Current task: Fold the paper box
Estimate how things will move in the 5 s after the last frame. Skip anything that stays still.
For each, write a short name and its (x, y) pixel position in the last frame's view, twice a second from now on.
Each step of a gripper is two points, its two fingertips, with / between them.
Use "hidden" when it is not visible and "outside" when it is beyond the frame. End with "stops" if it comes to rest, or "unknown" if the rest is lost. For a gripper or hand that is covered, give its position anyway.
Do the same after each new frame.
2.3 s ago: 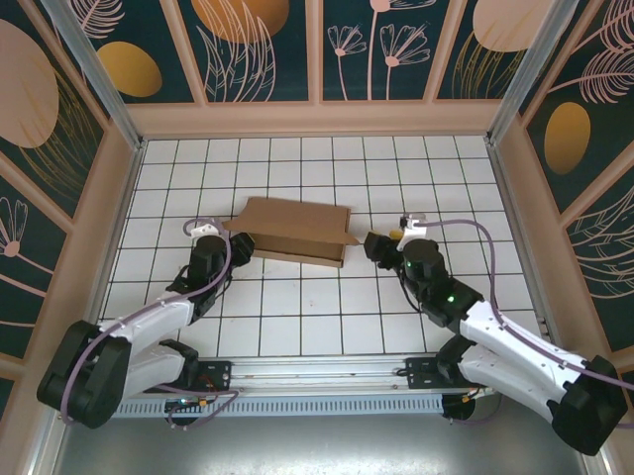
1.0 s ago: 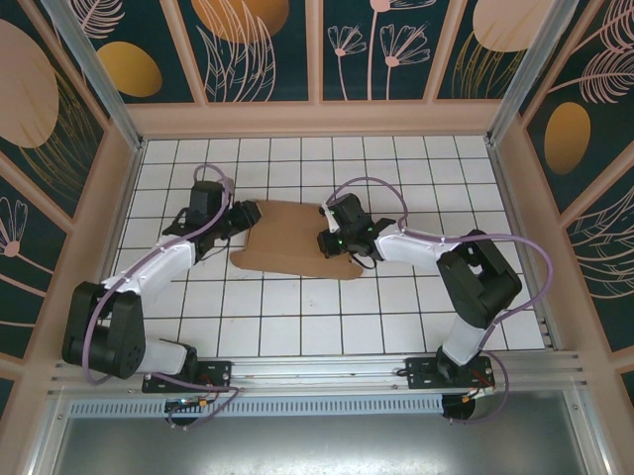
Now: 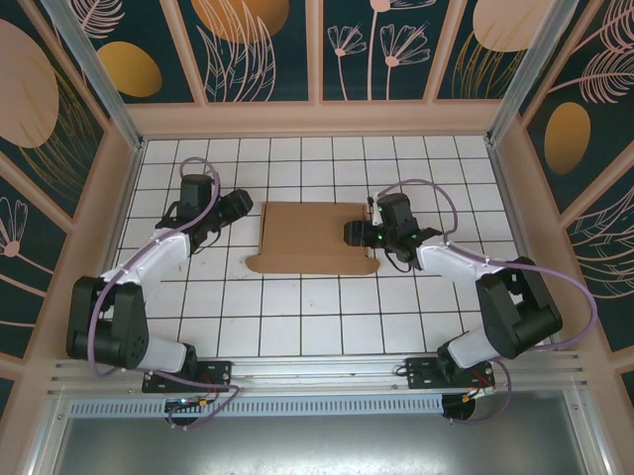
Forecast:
brown cardboard box: (313, 238) (311, 237) (308, 235) (306, 235) (307, 234) (307, 234) (306, 234) (302, 234) (299, 231) stops
robot's left gripper: (230, 209)/(247, 200) (242, 237)/(255, 228) (238, 232)/(254, 221) (237, 238)/(256, 228) (243, 235)/(259, 226) (247, 232)/(259, 225) (250, 232)/(257, 227) (248, 234)/(252, 229) (245, 234)/(248, 230) stops
robot's right gripper: (348, 231)/(371, 231) (347, 232)/(370, 234) (345, 230)/(367, 233) (343, 231)/(366, 234) (342, 232)/(364, 234) (343, 227)/(366, 231) (353, 219)/(373, 228) (350, 226)/(367, 237) (345, 223)/(360, 234) (334, 226)/(349, 235) (326, 232)/(331, 240)

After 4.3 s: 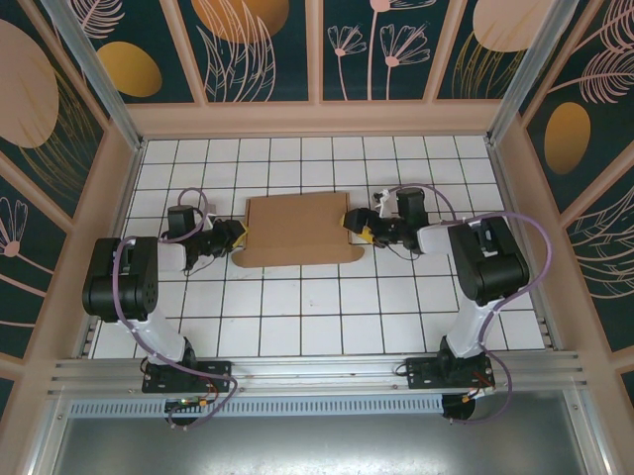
brown cardboard box: (298, 230) (298, 230) (298, 231) (298, 232) (298, 232) (299, 229) (298, 229) (294, 224) (291, 219) (283, 215) (279, 212)
robot's left gripper: (244, 234)/(246, 230) (243, 232)/(245, 229) (233, 236)/(242, 224) (236, 230)/(247, 220) (225, 215)/(240, 201) (259, 246)/(269, 225) (265, 248)/(273, 228) (262, 255)/(271, 233) (265, 252)/(274, 229) (261, 233)/(267, 216) (258, 220)/(261, 210)
robot's right gripper: (340, 223)/(356, 234) (324, 232)/(333, 240) (329, 239)/(334, 246) (326, 242)/(336, 248) (328, 245)/(333, 254) (324, 238)/(330, 247) (322, 238)/(328, 247) (322, 237)/(328, 245) (323, 229)/(324, 240) (317, 228)/(316, 240) (312, 224)/(311, 235)

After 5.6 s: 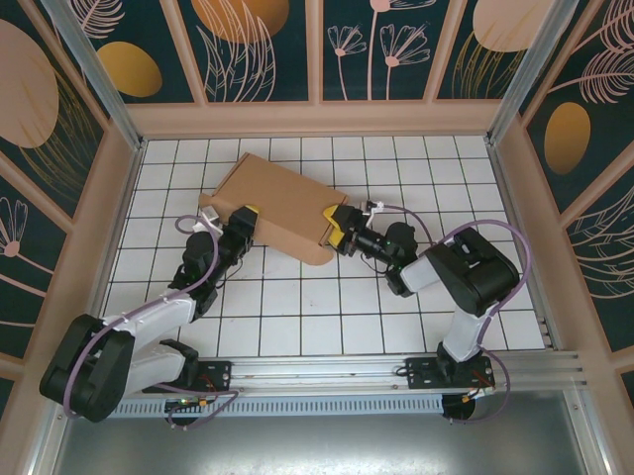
brown cardboard box: (275, 208) (292, 203) (308, 198) (303, 204) (299, 205) (301, 201) (304, 195) (308, 199) (307, 212) (299, 212) (297, 208)
robot's left gripper: (256, 218)/(257, 209) (257, 226)/(262, 209) (239, 214)/(255, 197) (264, 224)/(277, 203) (270, 231)/(282, 209) (274, 219)/(284, 198) (265, 213)/(276, 196) (250, 196)/(272, 197) (289, 221)/(305, 251) (287, 225)/(291, 246) (289, 210)/(293, 222)
robot's right gripper: (325, 211)/(324, 226) (327, 214)/(326, 224) (346, 208)/(347, 216) (339, 214)/(343, 220) (337, 214)/(342, 220) (328, 212)/(330, 220) (328, 208)/(328, 218) (349, 198)/(352, 208) (345, 212)/(349, 222) (347, 210)/(348, 222) (346, 209)/(344, 220)

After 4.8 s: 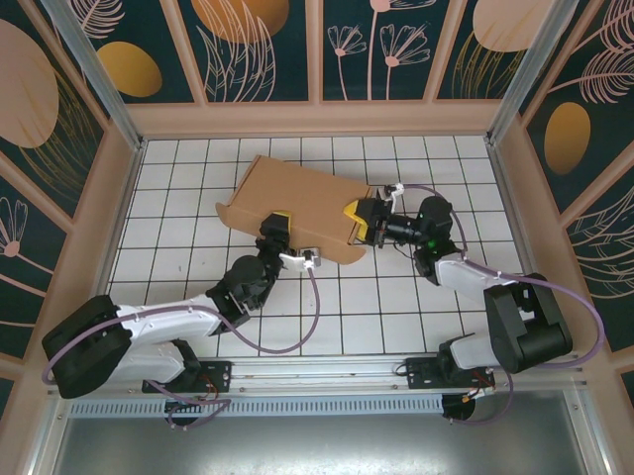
brown cardboard box: (296, 209) (298, 206) (291, 209) (305, 237) (316, 261) (319, 264) (320, 265) (318, 263) (319, 256) stops
robot's left gripper: (288, 212)/(292, 226) (289, 210)/(291, 220) (285, 209)/(286, 221) (298, 229)/(299, 247) (302, 250)/(301, 267) (313, 263)/(312, 279) (317, 251)/(318, 276) (316, 257)/(319, 278) (322, 246)/(325, 263) stops
robot's right gripper: (345, 211)/(344, 222) (345, 210)/(343, 223) (358, 204)/(364, 224) (386, 192)/(404, 203) (332, 220)/(337, 222) (307, 256)/(307, 256) (308, 258)/(310, 259) (356, 203)/(360, 204) (368, 211)/(377, 215) (375, 223)/(385, 227) (370, 228)/(378, 233)

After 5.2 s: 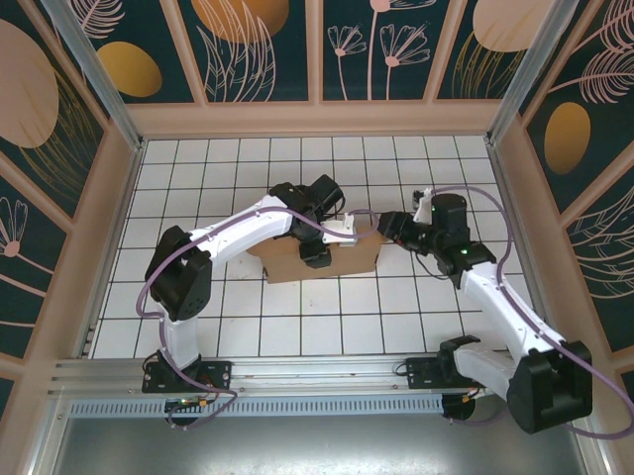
robot's left gripper: (321, 244)/(324, 261) (322, 242)/(325, 261) (324, 235)/(328, 258) (327, 227)/(331, 251) (303, 193)/(314, 200) (233, 233)/(252, 221) (241, 252)/(257, 238) (245, 233)/(260, 221) (260, 246)/(272, 233) (247, 240)/(263, 227) (233, 211)/(256, 208)
robot's right gripper: (376, 222)/(385, 227) (366, 228)/(367, 228) (368, 232)/(368, 232) (368, 226)/(368, 226) (368, 226)/(368, 226) (369, 227)/(369, 227) (369, 227)/(369, 227) (369, 227)/(369, 227) (367, 226)/(368, 226) (363, 225)/(372, 227) (373, 214)/(390, 208)

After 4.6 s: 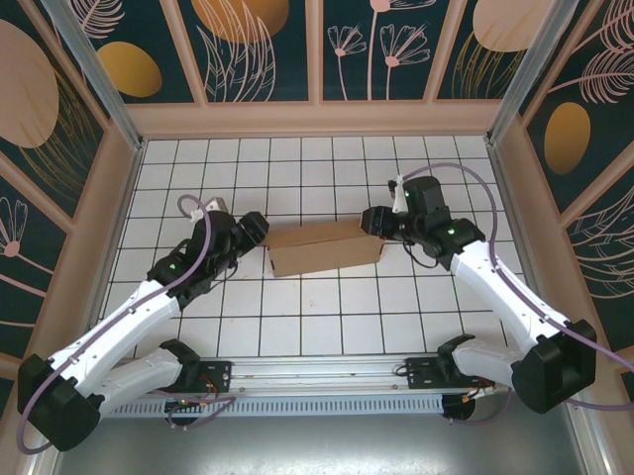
robot's left gripper: (243, 233)/(261, 220) (233, 212)/(255, 213) (241, 233)/(261, 248) (240, 233)/(259, 251) (236, 232)/(254, 251) (238, 235)/(254, 251) (242, 240)/(255, 254) (243, 239)/(254, 254) (255, 237)/(261, 245) (259, 238)/(262, 241) (252, 238)/(257, 245)
robot's right gripper: (363, 220)/(376, 222) (377, 222)/(392, 212) (375, 242)/(387, 216) (390, 229)/(401, 210) (390, 227)/(395, 217) (390, 223)/(392, 219) (389, 220)/(389, 220) stops

